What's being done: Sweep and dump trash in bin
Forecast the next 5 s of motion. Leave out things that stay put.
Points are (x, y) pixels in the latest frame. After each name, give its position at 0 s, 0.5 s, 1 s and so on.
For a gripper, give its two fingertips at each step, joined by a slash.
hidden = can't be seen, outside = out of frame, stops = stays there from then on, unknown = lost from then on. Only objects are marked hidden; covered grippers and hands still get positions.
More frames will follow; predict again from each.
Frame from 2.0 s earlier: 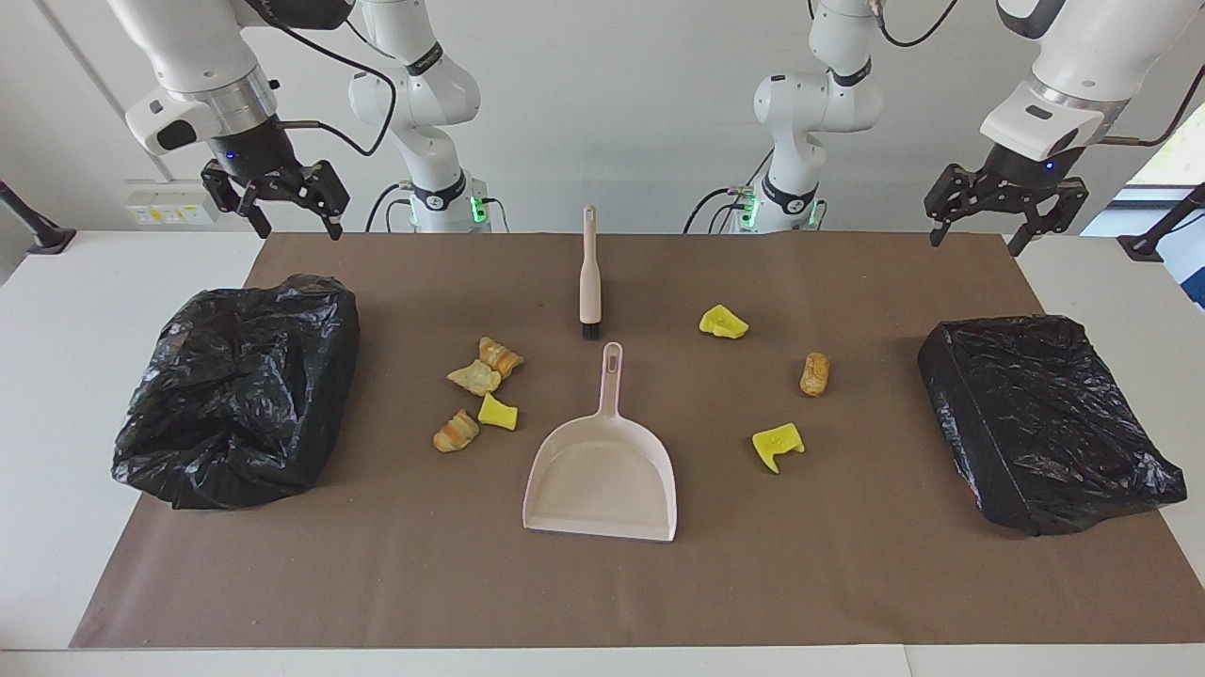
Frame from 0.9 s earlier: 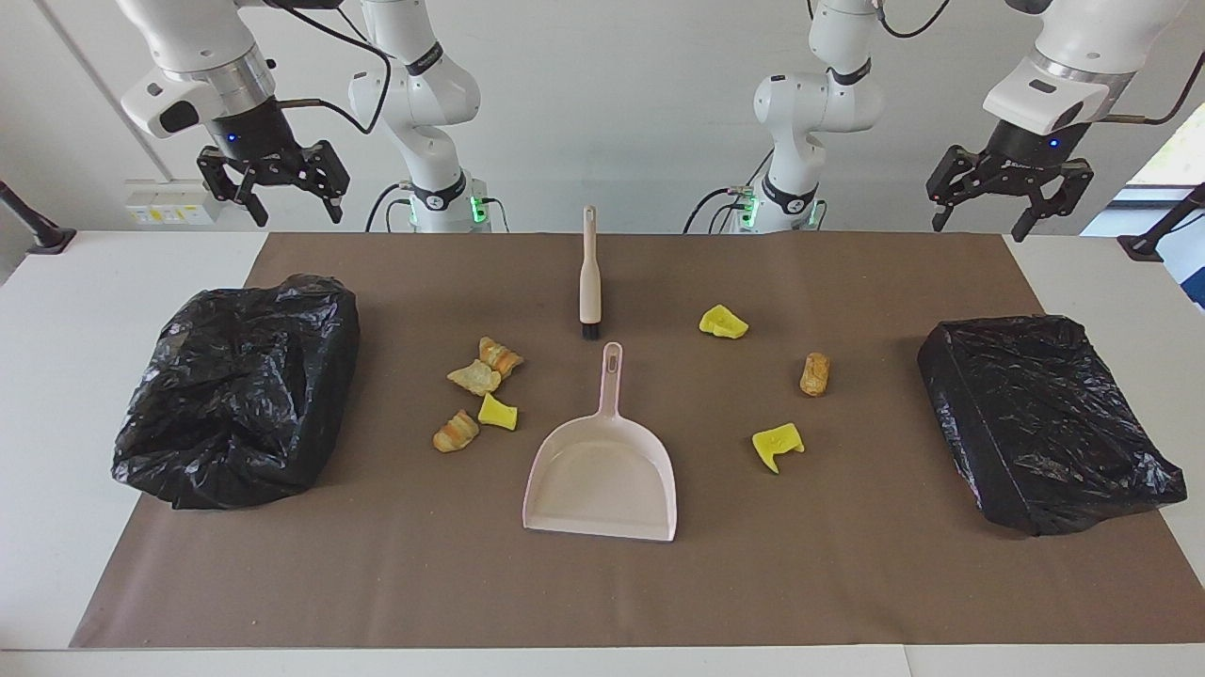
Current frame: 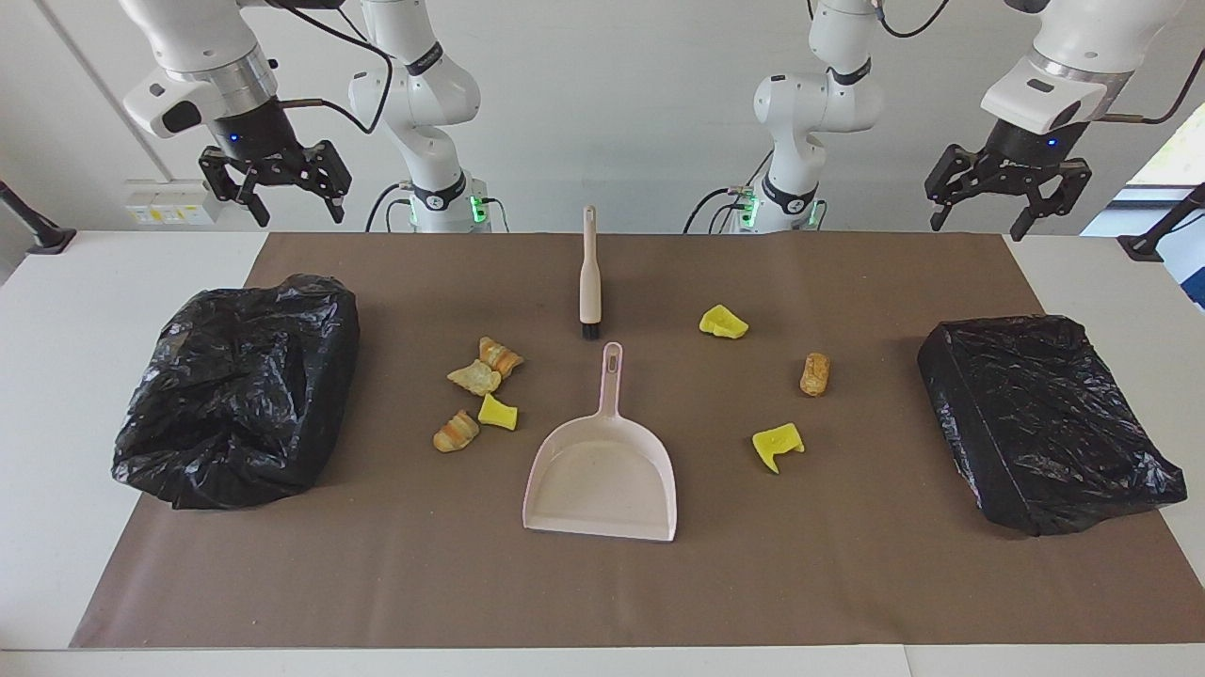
robot's left gripper: (940, 227)/(1015, 235) (940, 227)/(1015, 235) (940, 227)/(1014, 235) (937, 227)/(1012, 235) (933, 226)/(1008, 235) (902, 223)/(976, 236) (761, 233)/(825, 247) (646, 245)/(701, 252) (592, 244)/(639, 246) (573, 236)/(618, 239) (572, 237)/(606, 239)
robot's right gripper: (269, 223)/(338, 220) (269, 223)/(338, 220) (269, 223)/(338, 220) (269, 223)/(338, 220) (269, 223)/(338, 220) (269, 223)/(338, 220) (263, 222)/(332, 220) (279, 247)/(345, 245) (337, 299)/(399, 300) (367, 303)/(425, 305) (370, 305)/(427, 307)

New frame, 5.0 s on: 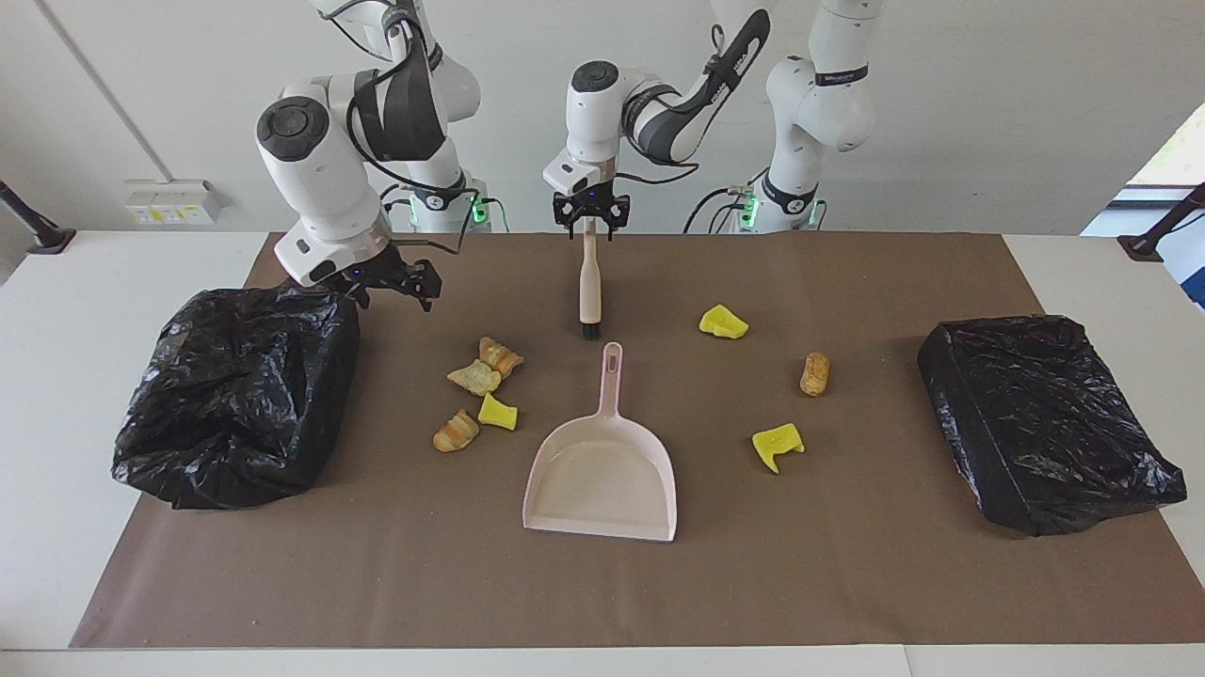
beige hand brush: (589, 278) (589, 278) (596, 275) (654, 291) (757, 334) (826, 338) (839, 335) (802, 343) (774, 352) (772, 338) (743, 283)
pink dustpan: (602, 466) (602, 466) (602, 466) (602, 466) (602, 466) (602, 466) (602, 466) (605, 466) (610, 456) (603, 423) (620, 395)
brown oval bread piece: (815, 374) (815, 374) (815, 374) (815, 374) (815, 374) (815, 374) (815, 374) (793, 385) (761, 402) (751, 408) (751, 408)
robot's left gripper: (572, 237)/(607, 238) (579, 240)/(599, 241) (591, 237)/(603, 237) (640, 241)/(653, 240) (736, 278)/(750, 277) (813, 296)/(826, 292) (805, 290)/(816, 285) (759, 302)/(770, 297) (736, 310)/(747, 306) (736, 297)/(747, 292) (701, 251)/(710, 243)
robot's right gripper: (370, 305)/(427, 307) (372, 307)/(429, 309) (372, 307)/(429, 309) (431, 321)/(487, 323) (532, 357)/(584, 361) (580, 376)/(631, 378) (582, 380)/(632, 379) (589, 387)/(617, 385) (589, 383)/(606, 379) (534, 371)/(547, 359) (551, 361)/(559, 348)

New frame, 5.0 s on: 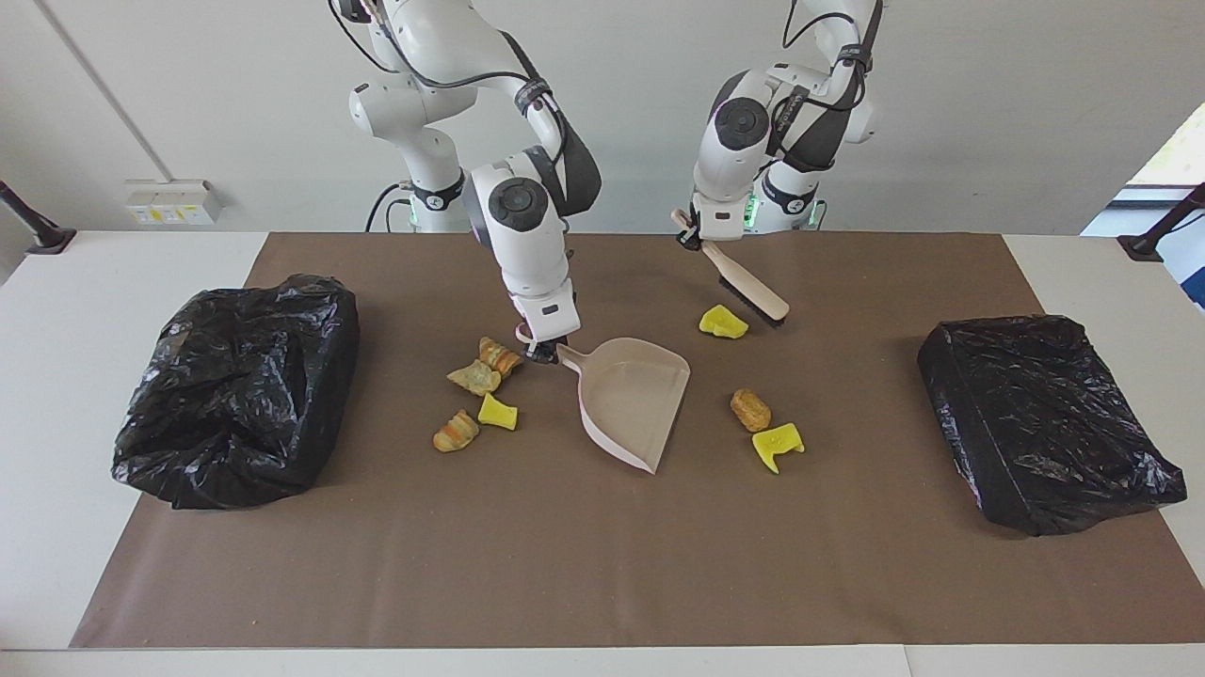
beige hand brush: (740, 278) (703, 284) (721, 316) (746, 354) (726, 366) (691, 353) (675, 349) (741, 381) (839, 432) (824, 437) (752, 409)
yellow sponge chunk: (723, 323) (723, 325) (726, 352) (726, 383) (698, 388) (655, 371) (624, 359) (614, 355) stops
brown oval bread piece: (751, 408) (751, 408) (751, 408) (746, 410) (715, 421) (673, 423) (684, 423) (687, 423) (687, 423) (687, 423) (675, 416)
notched yellow sponge piece: (778, 444) (778, 444) (778, 444) (778, 444) (778, 444) (778, 444) (778, 444) (778, 444) (778, 444) (772, 443) (721, 414)
robot's left gripper: (696, 248)/(705, 241) (654, 265)/(659, 256) (676, 306)/(678, 296) (703, 329)/(710, 322) (702, 320)/(714, 319) (688, 305)/(700, 308) (669, 292)/(680, 297) (744, 325)/(757, 330) (850, 379)/(866, 384) (851, 388)/(866, 394) (778, 362)/(790, 369)

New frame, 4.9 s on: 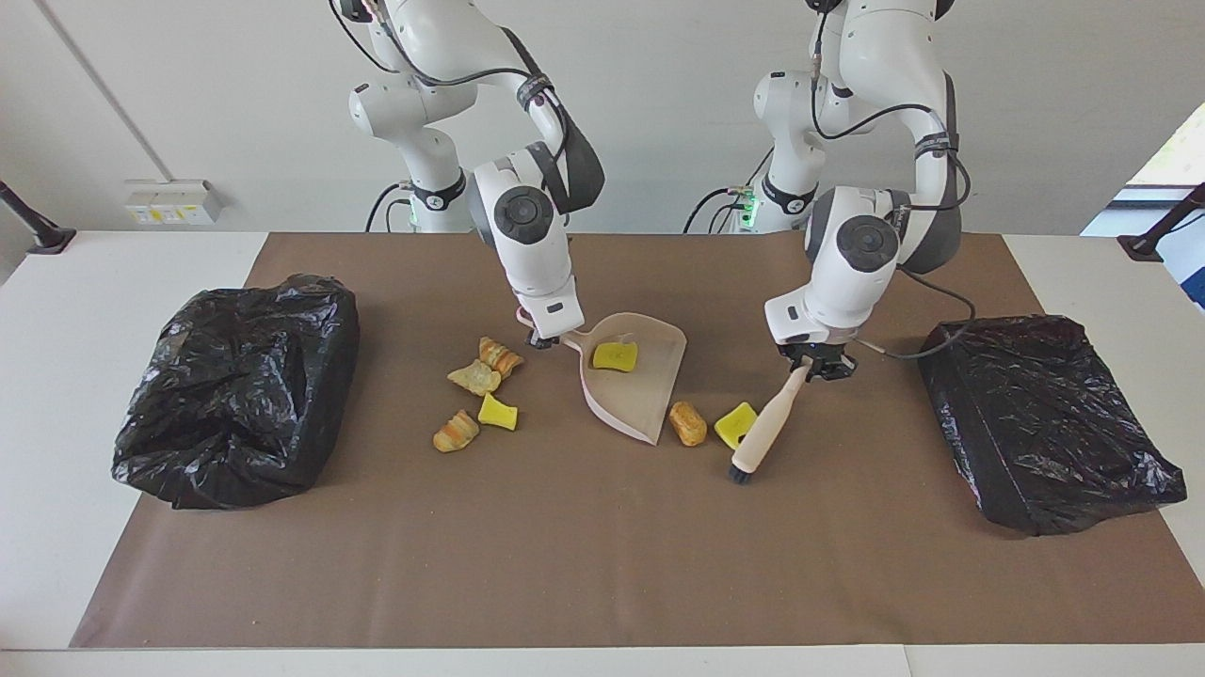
beige hand brush: (770, 419) (692, 373) (683, 361) (722, 358) (724, 344) (670, 298) (632, 266) (623, 258) stops
pink dustpan: (621, 372) (621, 372) (621, 372) (620, 366) (572, 345) (446, 323) (315, 309) (223, 309) (205, 320) (190, 324) (171, 318)
yellow sponge chunk: (614, 355) (612, 352) (610, 348) (608, 341) (563, 322) (445, 299) (321, 286) (242, 288) (249, 304) (240, 313) (251, 320)
brown oval bread piece: (687, 423) (634, 391) (616, 380) (612, 375) (561, 354) (432, 333) (301, 318) (234, 319) (272, 344) (276, 369) (273, 376)
notched yellow sponge piece: (738, 425) (663, 376) (650, 369) (650, 365) (604, 350) (480, 331) (354, 319) (286, 322) (303, 344) stops
robot's left gripper: (795, 370)/(808, 377) (723, 332)/(734, 339) (708, 317)/(720, 323) (740, 307)/(753, 311) (721, 293)/(735, 294) (648, 249)/(661, 248) (619, 225)/(631, 224) (609, 223)/(621, 222) (610, 230)/(633, 229) (620, 249)/(665, 254) (704, 284)/(760, 295)
robot's right gripper: (554, 341)/(561, 326) (554, 340)/(561, 326) (554, 340)/(561, 326) (552, 335)/(559, 321) (503, 304)/(513, 290) (379, 268)/(393, 254) (212, 252)/(229, 239) (129, 249)/(147, 236) (107, 268)/(123, 254) (92, 273)/(106, 259) (74, 257)/(87, 242)

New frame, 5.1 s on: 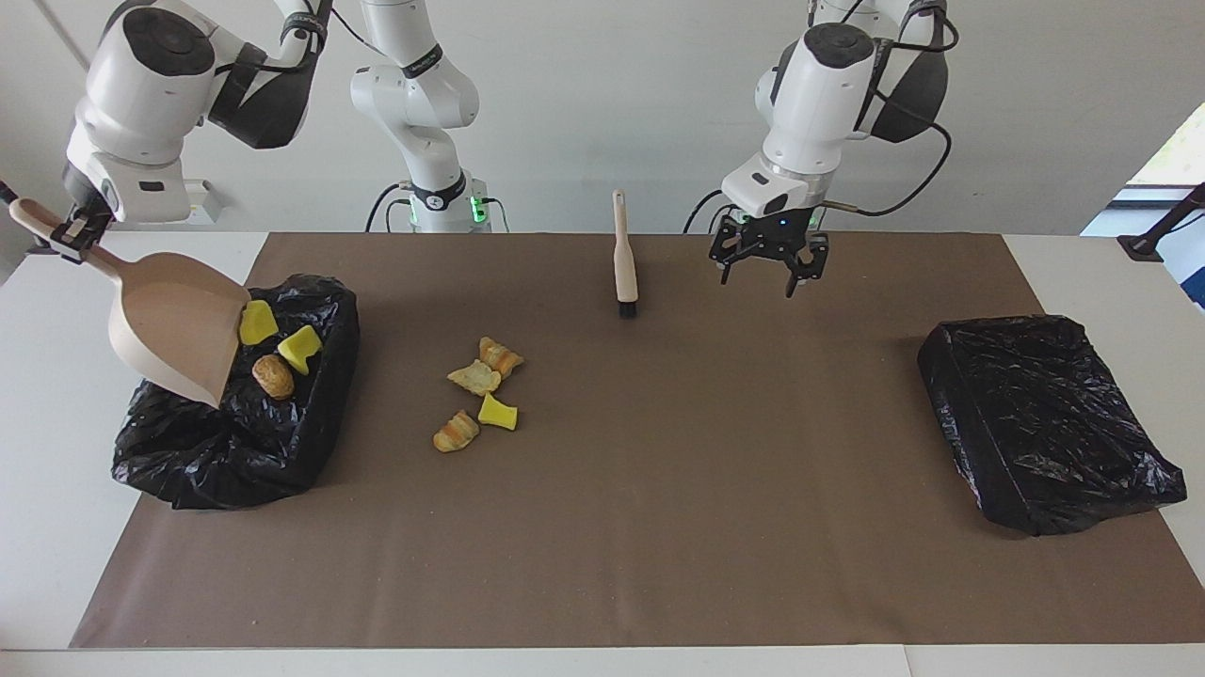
pink dustpan: (166, 316) (185, 317) (259, 314) (370, 346) (529, 403) (600, 437) (638, 460) stops
yellow sponge chunk: (256, 322) (247, 352) hidden (247, 352) stops
robot's left gripper: (727, 282)/(786, 294) (846, 253)/(917, 262) (895, 243)/(967, 252) (909, 242)/(982, 249) (908, 241)/(981, 249) (907, 240)/(980, 248) (907, 238)/(979, 245) (906, 238)/(979, 245) (893, 248)/(967, 257) (765, 316)/(829, 336) (660, 365)/(716, 380)
robot's right gripper: (72, 258)/(86, 243) (66, 244)/(81, 229) (176, 225)/(198, 216) (343, 255)/(365, 252) (522, 317)/(542, 316) (608, 359)/(627, 359) (635, 384)/(653, 384) (629, 387)/(654, 387) (606, 333)/(649, 333) (605, 267)/(652, 266) (589, 207)/(631, 204)

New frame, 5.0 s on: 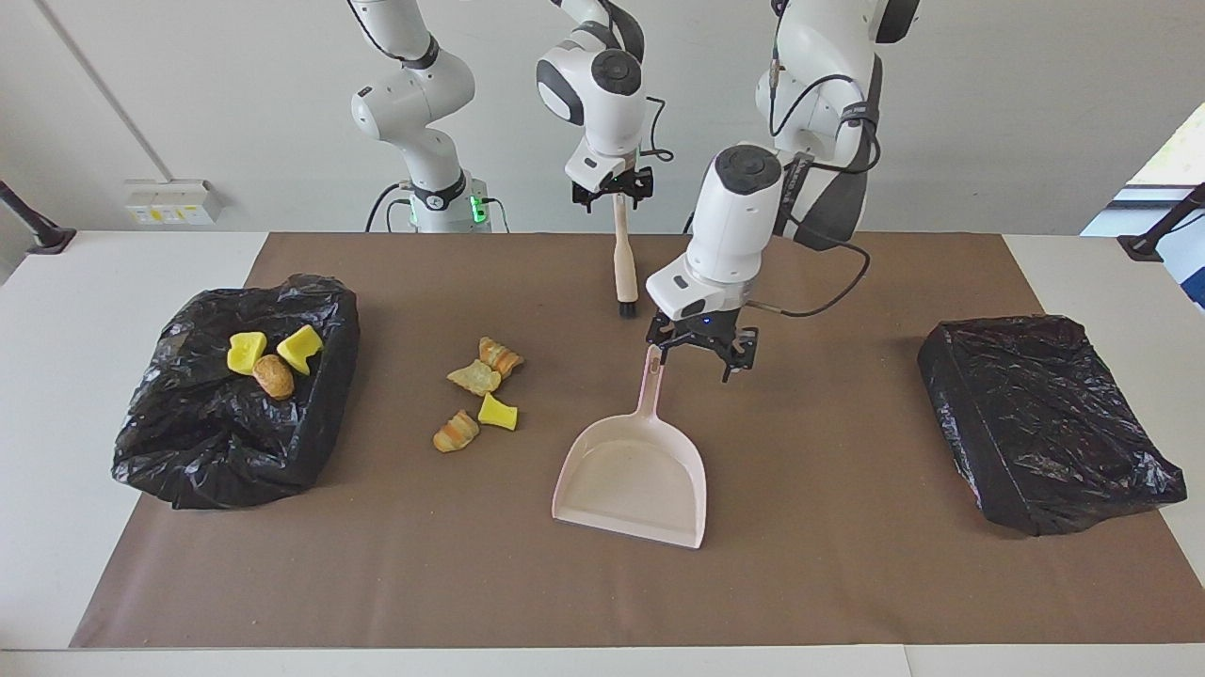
beige hand brush: (623, 259) (623, 259) (623, 259) (623, 259) (619, 261) (592, 268) (516, 296) (448, 356) (426, 396) (456, 406) (524, 397)
pink dustpan: (635, 468) (635, 468) (635, 468) (622, 465) (627, 465) (632, 449) (650, 429) (643, 420) (637, 409) (639, 404) (649, 387)
small yellow sponge piece: (497, 412) (497, 412) (497, 412) (497, 412) (497, 412) (497, 412) (497, 412) (497, 412) (497, 412) (502, 412) (557, 400)
striped croissant piece: (456, 433) (456, 433) (456, 433) (456, 433) (456, 433) (456, 433) (456, 433) (456, 433) (456, 433) (465, 436) (525, 428)
robot's left gripper: (668, 362)/(724, 378) (634, 373)/(686, 386) (628, 370)/(670, 381) (639, 374)/(657, 379) (657, 375)/(674, 381) (695, 374)/(708, 385) (740, 385)/(747, 400) (725, 372)/(733, 392) (714, 370)/(721, 387) (714, 371)/(720, 385) (730, 361)/(735, 376)
robot's right gripper: (591, 211)/(633, 207) (592, 210)/(632, 206) (595, 218)/(632, 215) (600, 217)/(631, 214) (615, 219)/(627, 218) (593, 217)/(605, 217) (513, 239)/(527, 241) (426, 300)/(441, 299) (395, 345)/(410, 342) (425, 351)/(439, 348) (513, 344)/(527, 341)

